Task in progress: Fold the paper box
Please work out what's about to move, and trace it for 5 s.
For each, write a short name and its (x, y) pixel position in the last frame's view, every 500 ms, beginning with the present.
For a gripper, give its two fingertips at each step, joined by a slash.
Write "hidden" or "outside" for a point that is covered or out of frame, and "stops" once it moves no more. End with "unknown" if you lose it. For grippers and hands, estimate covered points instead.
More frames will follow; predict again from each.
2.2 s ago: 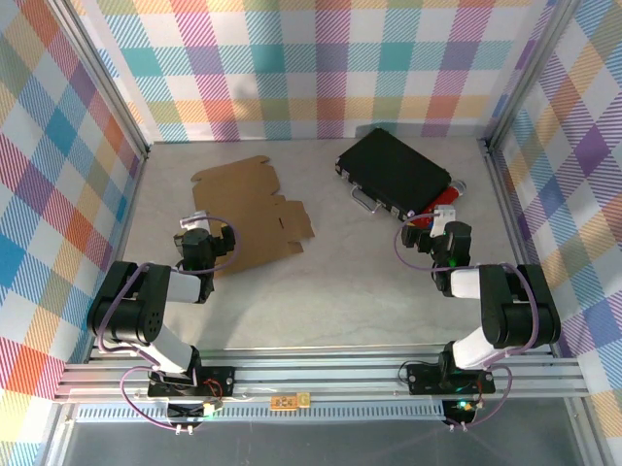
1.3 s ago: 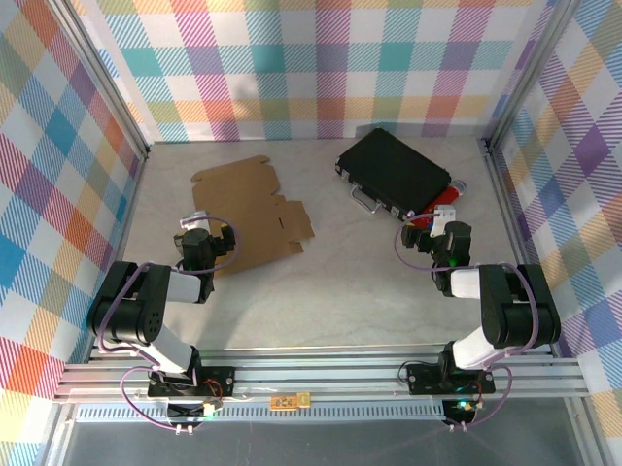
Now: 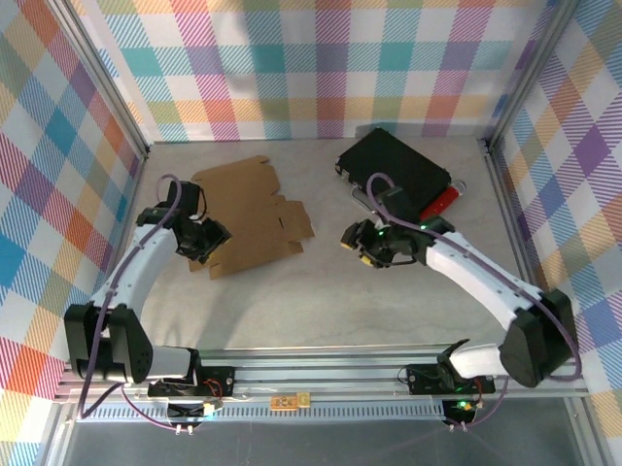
brown cardboard box blank: (248, 216) (255, 219) (262, 223) (263, 224) (261, 215) (260, 200) (261, 195) (261, 190) (261, 185) (254, 181) (248, 175)
robot's left gripper: (214, 253)/(225, 241) (196, 248)/(202, 243) (229, 265)/(235, 260) (238, 269)/(244, 264) (232, 265)/(242, 255) (232, 259)/(240, 231) (231, 247)/(226, 220) (230, 208)/(229, 207) (225, 169)/(225, 168) stops
robot's right gripper: (345, 243)/(359, 254) (293, 260)/(302, 273) (307, 259)/(317, 276) (306, 245)/(314, 259) (307, 244)/(307, 245) (300, 217)/(300, 218) (301, 214)/(301, 214) (304, 193)/(306, 205) (315, 170)/(320, 198) (296, 191)/(298, 218) (280, 199)/(281, 234)

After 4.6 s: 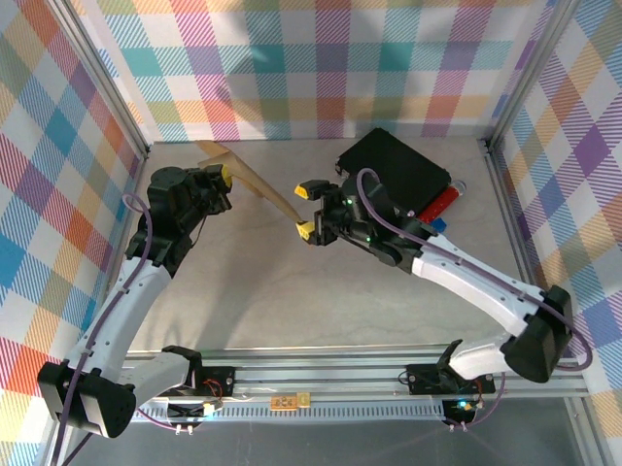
brown cardboard box blank: (253, 181) (247, 174) (250, 183) (257, 189) (272, 186) (332, 164) (355, 175) (321, 197) (308, 208) (313, 216) (323, 231)
robot's left gripper: (227, 169)/(227, 169) (229, 167)/(229, 166) (225, 181)/(225, 181) (227, 192)/(227, 191) (229, 192)/(229, 191) (182, 200)/(181, 159) (174, 215)/(184, 179) (229, 177)/(249, 165) (267, 181)/(292, 193) (282, 191)/(283, 192) (284, 209)/(284, 209)
robot's right gripper: (297, 192)/(298, 221) (278, 200)/(279, 234) (291, 197)/(290, 212) (295, 187)/(294, 199) (297, 191)/(297, 192) (361, 157)/(361, 159) (381, 158)/(381, 160) (319, 176)/(319, 177) (319, 168)/(320, 170) (320, 175)/(321, 177) (312, 178)/(318, 192)

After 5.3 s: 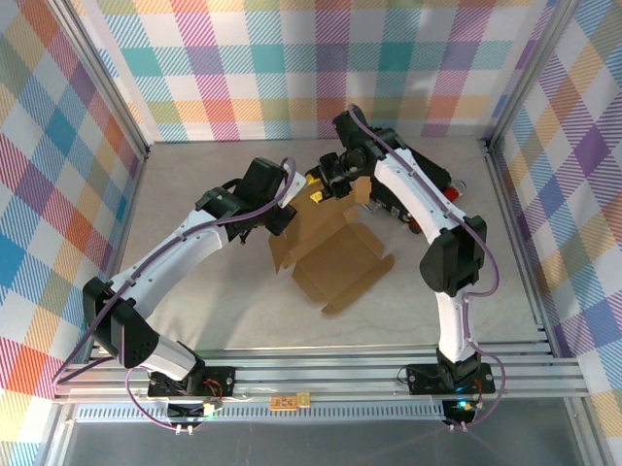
brown cardboard box blank: (328, 240) (328, 240) (328, 240) (328, 238) (324, 231) (314, 218) (313, 217) (313, 217) (308, 195) (304, 174) (304, 173)
robot's left gripper: (284, 209)/(284, 209) (283, 210)/(283, 210) (283, 210)/(283, 210) (283, 210)/(283, 210) (276, 201)/(290, 210) (257, 174)/(266, 158) (274, 175)/(278, 158) (283, 170)/(286, 153) (289, 165)/(292, 147) (291, 142)/(290, 123) (299, 143)/(298, 123)
robot's right gripper: (308, 186)/(313, 195) (322, 177)/(331, 193) (309, 182)/(316, 199) (305, 182)/(309, 195) (310, 187)/(311, 188) (318, 164)/(318, 165) (319, 171)/(319, 172) (322, 162)/(323, 163) (329, 157)/(329, 158) (337, 118)/(337, 119) (334, 120)/(335, 121)

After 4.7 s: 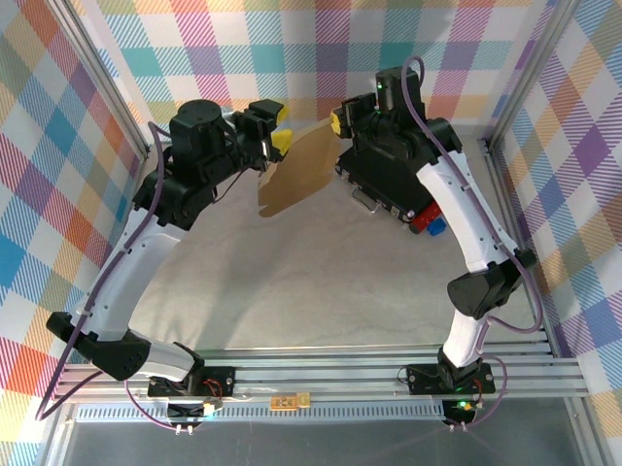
brown cardboard box blank: (302, 165) (305, 179) (307, 193) (309, 207) (314, 204) (314, 188) (306, 185) (309, 181) (318, 192) (322, 197) (308, 196)
robot's left gripper: (290, 131)/(288, 110) (293, 161)/(294, 142) (298, 165)/(301, 149) (316, 167)/(319, 151) (320, 164)/(324, 146) (331, 177)/(331, 149) (304, 158)/(303, 137) (304, 156)/(304, 140) (316, 158)/(316, 141) (315, 171)/(318, 155) (314, 185)/(319, 170)
robot's right gripper: (334, 117)/(334, 118) (331, 141)/(331, 142) (328, 144)/(329, 145) (329, 152)/(330, 153) (345, 149)/(345, 150) (354, 125)/(354, 126) (354, 133)/(354, 134) (358, 136)/(358, 137) (345, 140)/(346, 141) (345, 142)/(345, 142) (329, 155)/(329, 156)

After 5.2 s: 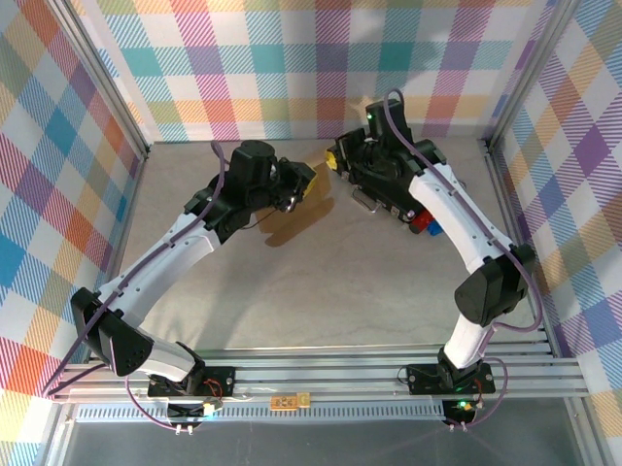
brown cardboard box blank: (298, 196) (310, 225) (324, 235) (324, 240) (329, 245) (335, 249) (336, 250) (324, 248) (312, 246) (304, 243) (298, 236)
robot's left gripper: (311, 179)/(313, 175) (289, 182)/(297, 158) (219, 215)/(229, 198) (232, 279)/(239, 268) (242, 262)/(247, 259) (252, 258)/(268, 258) (250, 258)/(269, 255) (261, 254)/(261, 254) (236, 237)/(238, 237) (204, 232)/(220, 217) (217, 243)/(228, 236)
robot's right gripper: (326, 157)/(327, 158) (319, 167)/(319, 168) (309, 192)/(310, 192) (305, 200)/(305, 201) (303, 202)/(303, 203) (302, 206)/(303, 206) (302, 205)/(302, 206) (300, 204)/(301, 205) (282, 204)/(282, 204) (281, 203)/(281, 203) (277, 202)/(277, 202)

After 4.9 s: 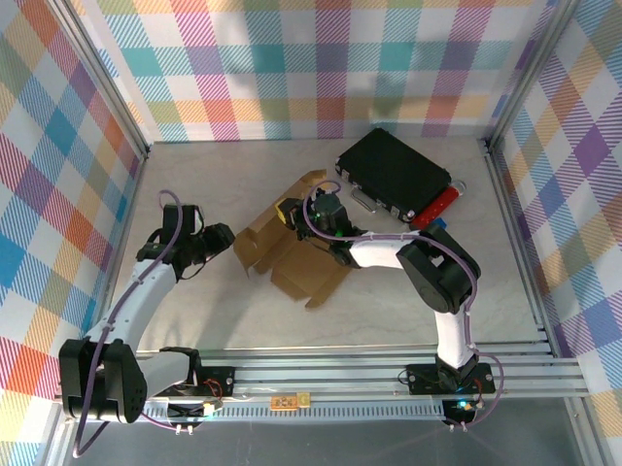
brown cardboard box blank: (297, 238) (301, 226) (302, 223) (306, 217) (310, 212) (307, 212) (304, 212) (302, 211) (302, 211) (301, 210) (310, 213)
robot's left gripper: (218, 244)/(229, 236) (220, 244)/(231, 242) (244, 257)/(255, 261) (257, 254)/(268, 260) (264, 246)/(275, 252) (263, 238)/(279, 244) (253, 237)/(268, 240) (240, 237)/(247, 239) (242, 239)/(250, 242) (248, 232)/(256, 234) (268, 235)/(278, 238)
robot's right gripper: (278, 204)/(278, 205) (275, 199)/(275, 200) (271, 197)/(271, 198) (273, 195)/(273, 196) (275, 189)/(275, 189) (274, 187)/(274, 187) (273, 182)/(273, 182) (274, 182)/(274, 182) (273, 181)/(273, 181) (270, 182)/(270, 182) (280, 189)/(280, 189)

